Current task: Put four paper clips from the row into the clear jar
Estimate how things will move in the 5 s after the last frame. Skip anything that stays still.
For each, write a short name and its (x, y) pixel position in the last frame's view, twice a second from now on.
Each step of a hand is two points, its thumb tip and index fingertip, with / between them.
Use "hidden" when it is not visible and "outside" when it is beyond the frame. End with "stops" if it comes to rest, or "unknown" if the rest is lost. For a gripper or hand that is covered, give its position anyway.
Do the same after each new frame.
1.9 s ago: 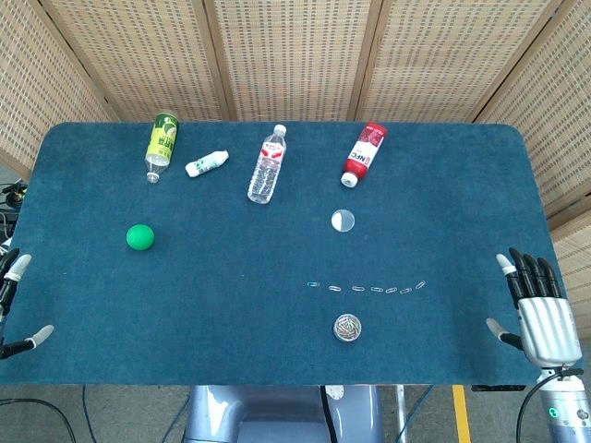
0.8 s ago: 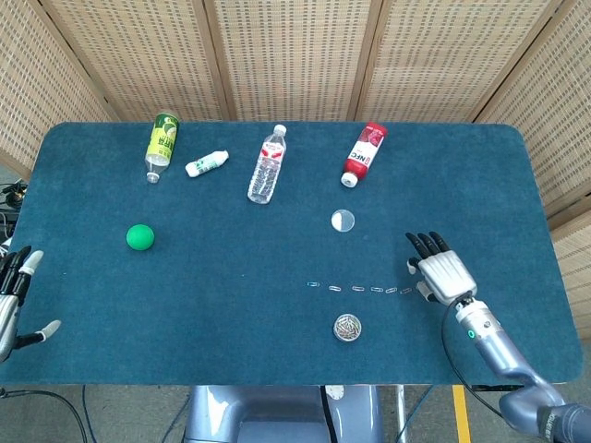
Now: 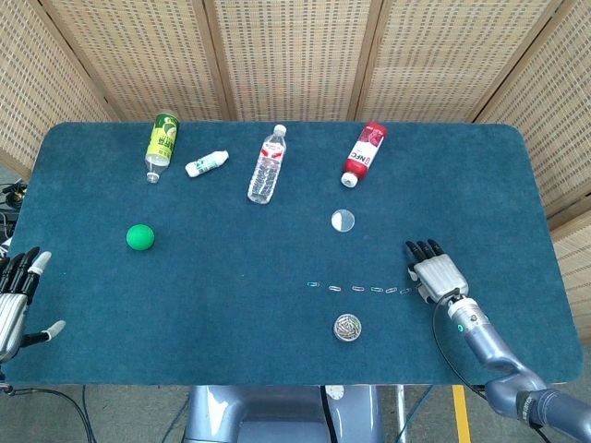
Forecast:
paper clip: (420, 284) (420, 284) (419, 284) hidden hidden hidden hidden hidden hidden (346, 326) (346, 326)
right robot hand: (419, 287)/(415, 280) (420, 289)/(416, 283) (418, 287)/(416, 283) (417, 286)/(415, 283) (410, 288)/(408, 285) (382, 308)/(380, 304) (353, 327)/(350, 324) (346, 330)/(342, 326) (351, 330)/(340, 320) (354, 326)/(340, 312) (367, 307)/(356, 294)

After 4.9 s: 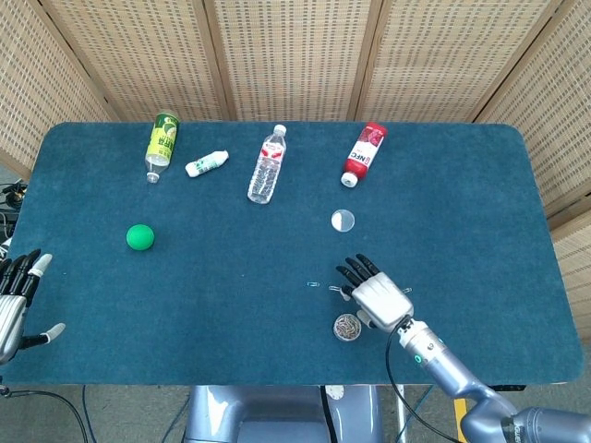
right robot hand: (358, 312)/(346, 299) (403, 287)/(396, 272) (403, 293)/(399, 282) (406, 295)/(403, 286) (407, 294)/(405, 286) (405, 293)/(405, 288) (404, 292)/(405, 288) (405, 291)/(405, 287) (392, 294)/(391, 290) (364, 313)/(362, 310) (347, 331)/(344, 326)

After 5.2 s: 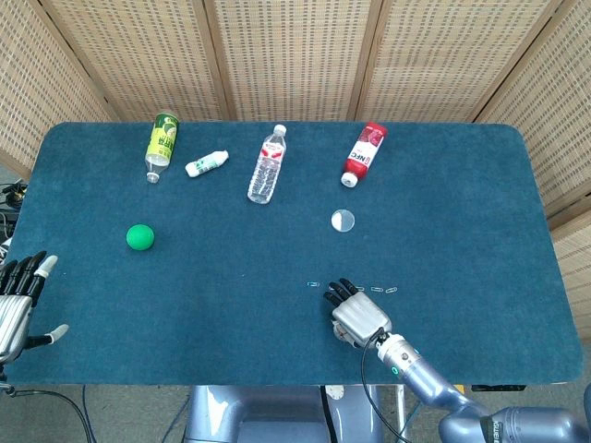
right robot hand: (344, 335)/(340, 330) (350, 334)/(337, 322) (352, 330)/(336, 315) (360, 312)/(349, 298) (381, 295)/(377, 284) (387, 292)/(385, 284) (389, 293)/(387, 286) (388, 293)/(386, 287) (386, 289)/(386, 286) (386, 283)/(385, 281) (373, 291)/(372, 287)

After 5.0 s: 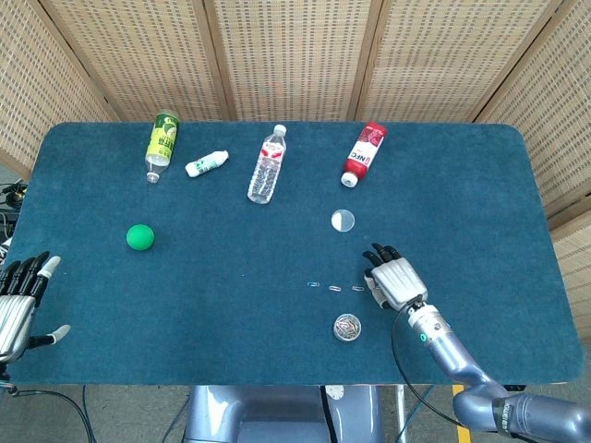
right robot hand: (373, 291)/(372, 287) (345, 320)/(342, 316) (340, 329)/(338, 325) (350, 330)/(344, 324) (357, 322)/(348, 312) (372, 294)/(368, 280) (374, 291)/(372, 280) (375, 292)/(374, 284) stops

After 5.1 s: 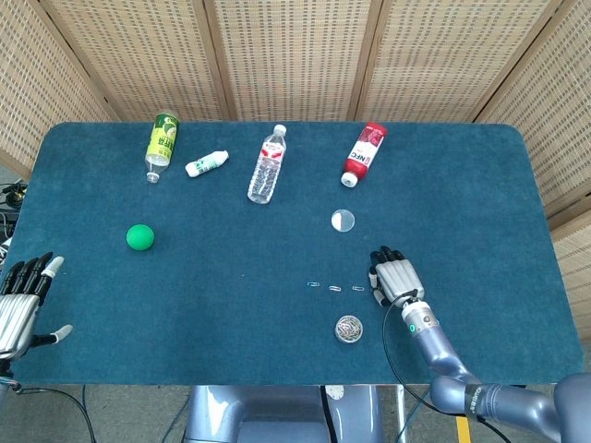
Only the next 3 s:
paper clip: (377, 289) (375, 290) (367, 296) hidden hidden (348, 329) (348, 329)
right robot hand: (375, 291)/(374, 287) (375, 292)/(374, 288) (365, 302)/(363, 298) (351, 327)/(348, 323) (349, 329)/(346, 326) (379, 323)/(354, 272) (455, 316)/(445, 257)

